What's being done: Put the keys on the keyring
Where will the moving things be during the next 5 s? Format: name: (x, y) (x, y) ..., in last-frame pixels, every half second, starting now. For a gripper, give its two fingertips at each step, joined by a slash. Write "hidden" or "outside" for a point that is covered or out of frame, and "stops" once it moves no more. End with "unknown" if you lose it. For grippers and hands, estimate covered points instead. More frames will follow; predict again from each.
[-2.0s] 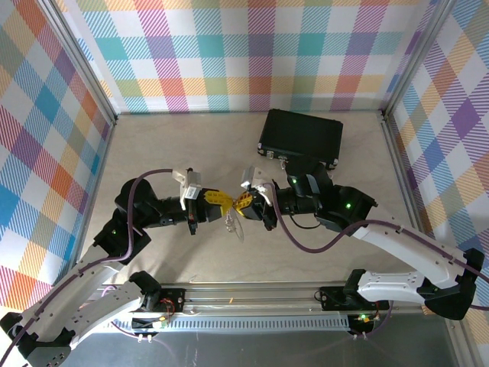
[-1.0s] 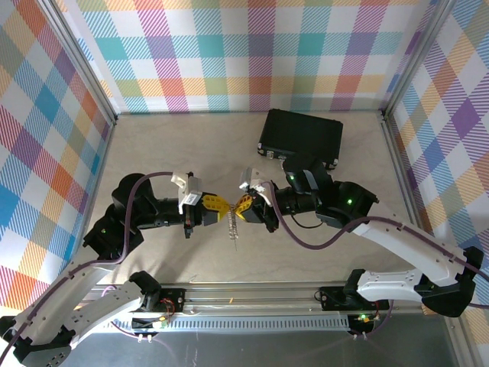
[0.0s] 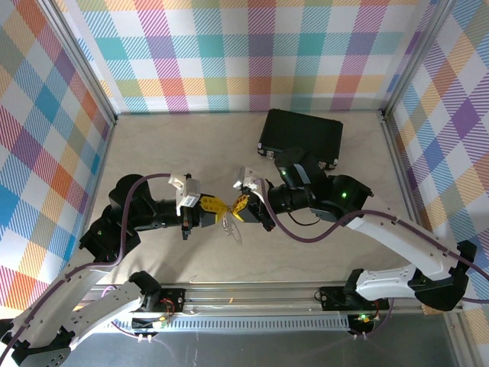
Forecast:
metal plate with keyrings: (232, 226) (234, 229) (233, 235) (231, 234) (230, 233) (230, 230) (228, 233) stops
key with yellow tag: (235, 214) (235, 215) (235, 218) (235, 220) (235, 220) (235, 222) (234, 223) stops
robot's left gripper: (227, 208)/(227, 209) (227, 211)/(227, 211) (227, 215)/(227, 216) (226, 216)/(226, 216) (224, 213)/(224, 214) (224, 213)/(224, 214) (224, 214)/(224, 214) (223, 214)/(224, 215) (225, 217)/(225, 217) stops
robot's right gripper: (233, 211)/(233, 210) (232, 212)/(233, 212) (234, 217)/(234, 216) (233, 218)/(233, 217) (232, 220)/(232, 219) (231, 222)/(231, 221) stops

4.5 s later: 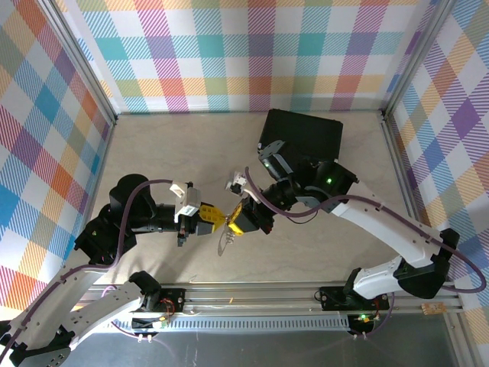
metal plate with keyrings: (226, 236) (227, 236) (228, 236) (227, 238) (228, 237) (224, 227) (228, 223) (236, 216) (236, 212) (232, 206) (232, 207)
key with yellow tag: (233, 226) (233, 226) (234, 226) (235, 224) (236, 222) (235, 218) (236, 214) (239, 210) (237, 201) (239, 195) (243, 199)
robot's left gripper: (225, 219)/(225, 220) (225, 220)/(225, 221) (225, 220)/(225, 221) (224, 219)/(224, 219) (223, 214)/(224, 215) (221, 210)/(221, 210) (213, 198)/(222, 218) (199, 197)/(218, 219) (190, 195)/(212, 214) stops
robot's right gripper: (231, 225)/(231, 225) (231, 226)/(231, 225) (231, 226)/(231, 226) (233, 224)/(233, 224) (232, 221)/(232, 221) (231, 216)/(231, 216) (234, 210)/(234, 210) (238, 206)/(238, 206) (236, 198)/(236, 198) (235, 189)/(236, 189) (243, 197)/(243, 197)

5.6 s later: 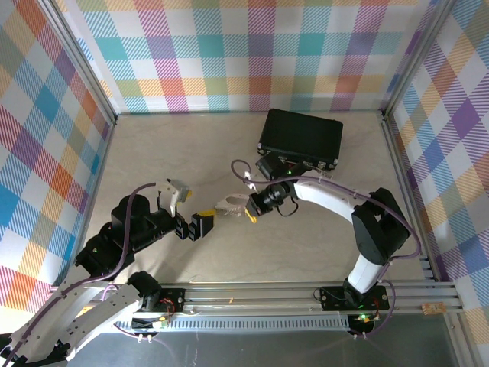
metal plate with keyrings: (234, 205) (237, 210) (241, 216) (243, 219) stops
key with yellow tag: (251, 216) (256, 224) (262, 233) (265, 238) stops
robot's left gripper: (193, 193)/(215, 211) (193, 193)/(215, 211) (191, 193)/(215, 207) (168, 194)/(198, 195) (147, 195)/(177, 190) (137, 196)/(166, 189) (134, 197)/(162, 189) (137, 193)/(164, 184) (139, 189)/(166, 181) (145, 182)/(170, 176) (149, 183)/(174, 178)
robot's right gripper: (249, 213)/(249, 213) (259, 231)/(260, 231) (259, 233)/(265, 232) (271, 205)/(295, 196) (310, 179)/(340, 177) (332, 185)/(361, 188) (327, 186)/(355, 188) (326, 179)/(353, 180) (330, 170)/(357, 172) (328, 174)/(354, 176) (328, 175)/(353, 177)

